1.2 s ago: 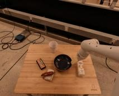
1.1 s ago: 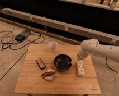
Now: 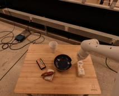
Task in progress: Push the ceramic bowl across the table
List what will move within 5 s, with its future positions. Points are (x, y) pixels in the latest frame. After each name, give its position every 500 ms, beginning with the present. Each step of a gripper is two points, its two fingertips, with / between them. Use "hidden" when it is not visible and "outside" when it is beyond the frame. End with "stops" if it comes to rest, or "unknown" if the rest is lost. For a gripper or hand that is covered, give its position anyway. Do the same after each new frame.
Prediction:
robot's right gripper: (72, 64)/(82, 59) (72, 64)/(82, 59) (72, 64)/(82, 59) (72, 64)/(82, 59) (72, 64)/(82, 59) (72, 64)/(81, 59) (69, 64)/(78, 57) (64, 66)/(72, 58) (60, 68)/(67, 59) (58, 68)/(65, 59) (57, 67)/(64, 59)

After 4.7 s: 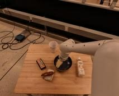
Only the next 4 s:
black ceramic bowl: (63, 63) (63, 63) (63, 63) (64, 61) (65, 59) (65, 57) (66, 56) (66, 55) (67, 54)
robot's right gripper: (58, 67)/(64, 59) (57, 67)/(64, 59) (58, 65)/(65, 58) (59, 64)/(65, 57) (60, 61)/(67, 55) (61, 59)/(67, 52) (61, 57)/(68, 51) (62, 55)/(69, 50) (62, 56)/(69, 50)

